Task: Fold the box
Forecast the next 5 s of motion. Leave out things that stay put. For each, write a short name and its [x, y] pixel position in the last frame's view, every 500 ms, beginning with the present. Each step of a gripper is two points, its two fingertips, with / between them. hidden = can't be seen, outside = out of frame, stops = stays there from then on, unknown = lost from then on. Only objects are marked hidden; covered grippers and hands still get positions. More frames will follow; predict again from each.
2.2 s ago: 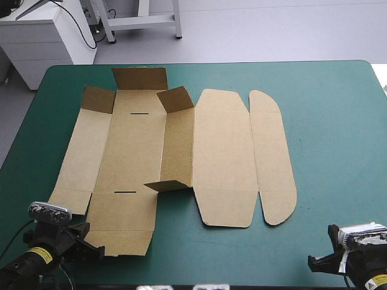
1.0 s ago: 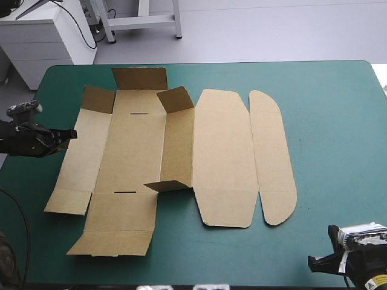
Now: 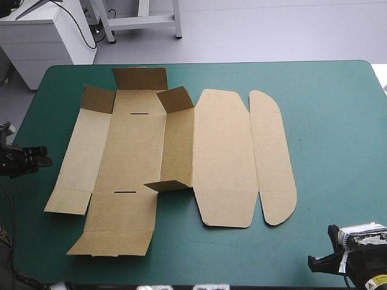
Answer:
brown cardboard box: [173, 161] [173, 161] [174, 161] [176, 160] [183, 162] [202, 169] [221, 183] [228, 193] [238, 196] stops
left gripper: [50, 164]/[52, 161] [62, 174]/[67, 166] [72, 173]/[78, 167] [82, 171]/[87, 168] [94, 162]/[99, 160] [120, 130]/[124, 130] [169, 100]/[170, 104] [202, 106]/[202, 110] [205, 111]/[205, 115] [207, 109]/[207, 114] [209, 109]/[209, 113]
right gripper: [330, 227]/[334, 226] [330, 227]/[334, 226] [330, 227]/[334, 226] [330, 226]/[334, 225] [330, 226]/[334, 225] [331, 226]/[336, 225] [333, 226]/[338, 225] [335, 211]/[340, 209] [340, 170]/[344, 168] [334, 116]/[338, 115] [318, 103]/[323, 103]

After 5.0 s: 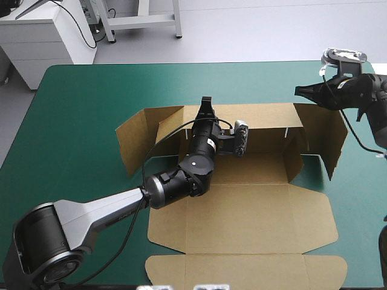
left gripper: [209, 109]/[209, 113] [209, 111]/[209, 115] [209, 111]/[209, 115] [209, 111]/[209, 115] [209, 111]/[209, 115] [209, 111]/[209, 115] [209, 111]/[209, 115] [208, 110]/[208, 115] [207, 110]/[207, 114] [213, 108]/[212, 124] [230, 115]/[227, 137]
right gripper: [318, 103]/[322, 103] [312, 108]/[316, 108] [302, 123]/[307, 123] [298, 145]/[303, 144] [293, 153]/[304, 150] [291, 163]/[305, 156] [287, 166]/[301, 160] [284, 159]/[297, 154] [281, 153]/[292, 149] [279, 150]/[288, 147] [278, 149]/[286, 146]

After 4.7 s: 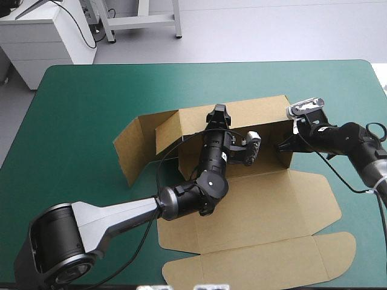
brown cardboard box: [241, 190] [243, 191] [242, 191] [236, 192] [227, 185] [225, 190] [223, 196] [223, 192] [223, 188] [223, 185] [225, 187]
left gripper: [218, 107]/[216, 130] [233, 118]/[230, 141] [233, 119]/[228, 144] [140, 73]/[173, 112] [53, 66]/[98, 80] [46, 81]/[88, 92] [44, 98]/[82, 106] [44, 103]/[82, 110] [45, 106]/[83, 113] [45, 109]/[83, 116] [51, 108]/[87, 114]
right gripper: [278, 149]/[286, 146] [277, 148]/[285, 146] [275, 146]/[283, 144] [278, 146]/[285, 143] [288, 133]/[295, 131] [279, 137]/[286, 136] [268, 142]/[275, 141] [262, 132]/[270, 132] [256, 122]/[266, 123] [251, 119]/[260, 120] [250, 125]/[257, 124]

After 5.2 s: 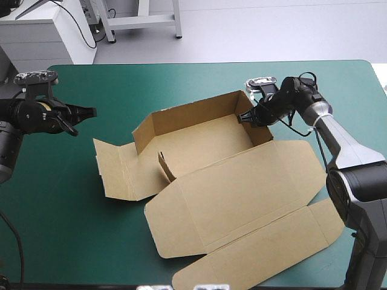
brown cardboard box: [226, 188] [221, 168] [216, 154] [211, 143] [209, 149] [204, 154] [206, 155] [215, 160] [218, 168] [215, 171] [212, 174]
left gripper: [53, 108]/[90, 114] [46, 104]/[70, 101] [74, 99]/[85, 99] [101, 95]/[103, 98] [121, 97]/[122, 100] [130, 102]/[131, 106] [136, 105]/[137, 108] [144, 107]/[145, 111] [157, 122]/[157, 128] [153, 121]/[157, 124] [147, 120]/[156, 120]
right gripper: [250, 126]/[257, 125] [260, 111]/[267, 110] [267, 96]/[273, 95] [272, 83]/[277, 83] [262, 90]/[267, 90] [252, 91]/[258, 91] [251, 92]/[257, 92] [252, 94]/[258, 94] [245, 102]/[251, 101] [249, 110]/[256, 109] [254, 116]/[261, 116]

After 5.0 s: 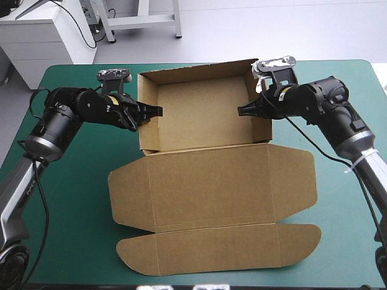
brown cardboard box: [212, 174] [215, 191] [215, 200] [213, 202] stops
left gripper: [147, 120]/[156, 120] [155, 135]/[163, 136] [162, 143]/[169, 144] [168, 147]/[175, 149] [175, 151]/[181, 153] [173, 135]/[178, 136] [156, 102]/[160, 103] [132, 89]/[136, 91] [116, 152]/[120, 154] [107, 221]/[111, 222] [104, 236]/[108, 238]
right gripper: [254, 117]/[261, 117] [259, 138]/[266, 138] [260, 148]/[266, 148] [257, 150]/[263, 150] [255, 152]/[260, 153] [255, 139]/[261, 139] [254, 129]/[260, 129] [252, 129]/[258, 129] [250, 132]/[255, 132] [251, 140]/[256, 140] [256, 155]/[269, 154]

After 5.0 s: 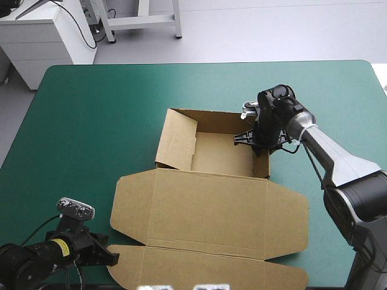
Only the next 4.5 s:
brown cardboard box: [210, 202] [218, 205] [269, 189] [322, 181] [347, 183] [351, 183] stops
right gripper: [256, 155]/[270, 154] [260, 150]/[267, 149] [320, 143]/[326, 143] [384, 155]/[386, 156] [386, 159]/[386, 161] [386, 159]/[386, 161] outside outside outside [347, 196]/[353, 195]

